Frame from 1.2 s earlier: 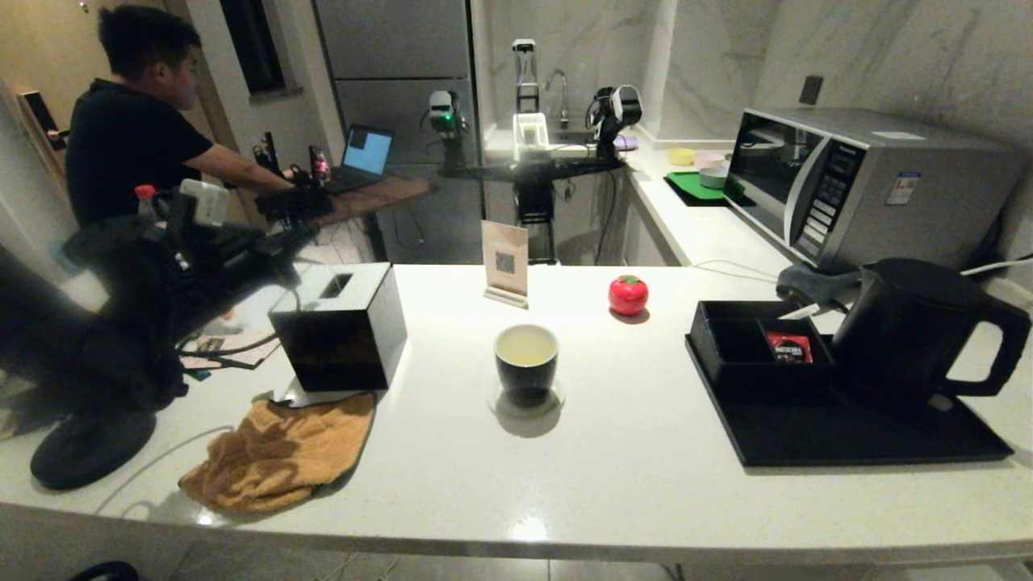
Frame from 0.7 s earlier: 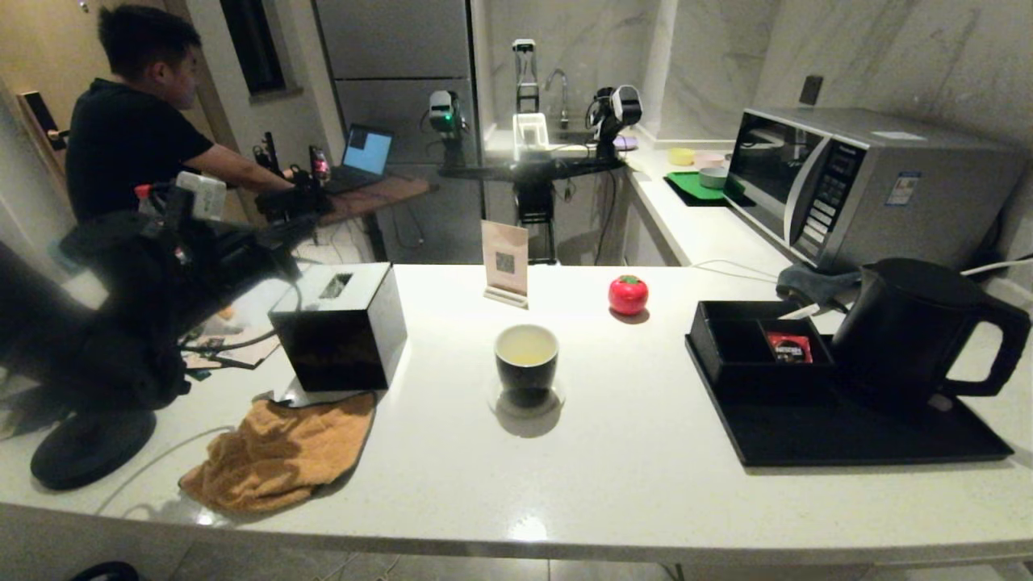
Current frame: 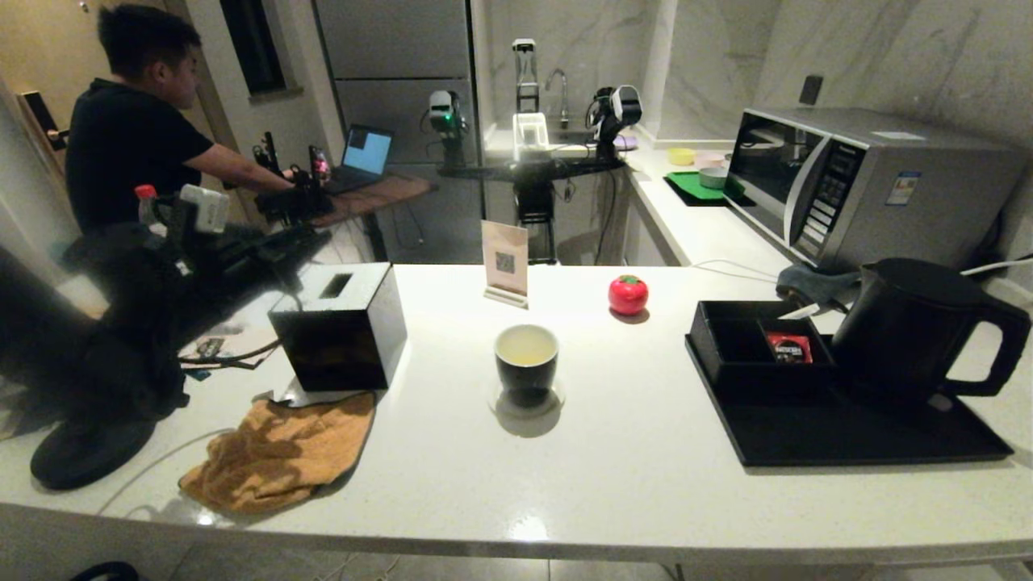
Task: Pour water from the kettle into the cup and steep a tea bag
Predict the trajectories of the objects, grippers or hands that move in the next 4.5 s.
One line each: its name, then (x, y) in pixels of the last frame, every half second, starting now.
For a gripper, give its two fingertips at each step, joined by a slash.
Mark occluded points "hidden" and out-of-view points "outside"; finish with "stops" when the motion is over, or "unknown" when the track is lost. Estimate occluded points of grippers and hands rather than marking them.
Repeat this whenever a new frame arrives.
robot's left gripper: (307, 227)/(326, 230) (297, 238)/(337, 245) (292, 240)/(337, 247) (308, 257)/(311, 258) (305, 306)/(306, 306) (272, 381)/(274, 381) (182, 394)/(184, 394) outside outside outside

